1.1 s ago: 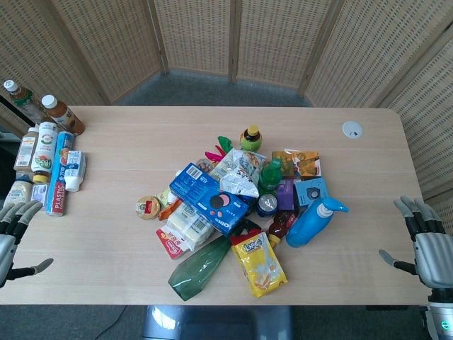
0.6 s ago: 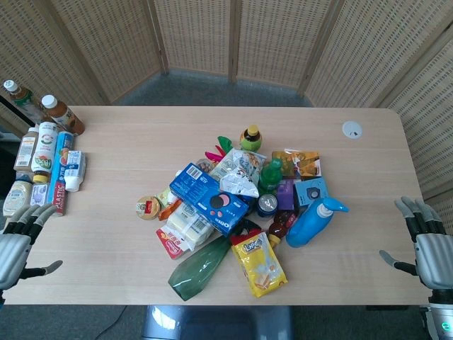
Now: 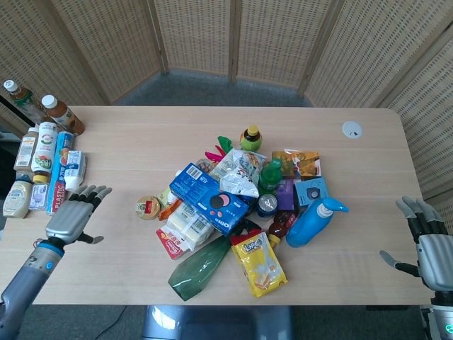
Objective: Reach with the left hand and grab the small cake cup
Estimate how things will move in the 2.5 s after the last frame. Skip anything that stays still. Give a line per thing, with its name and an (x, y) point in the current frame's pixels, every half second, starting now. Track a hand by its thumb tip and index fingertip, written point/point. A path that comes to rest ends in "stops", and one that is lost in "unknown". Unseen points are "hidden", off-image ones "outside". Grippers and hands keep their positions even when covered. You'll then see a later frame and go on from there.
small round cake cup: (148, 208) (148, 208) (148, 208) (148, 208) (144, 204) (134, 192)
left hand: (103, 237)/(111, 189) (131, 230)/(138, 186) (140, 228)/(147, 187) (144, 228)/(150, 192) (142, 221)/(147, 189) (132, 207)/(138, 173)
right hand: (381, 251)/(396, 201) (382, 251)/(398, 201) (385, 250)/(402, 199) (387, 250)/(406, 199) stops

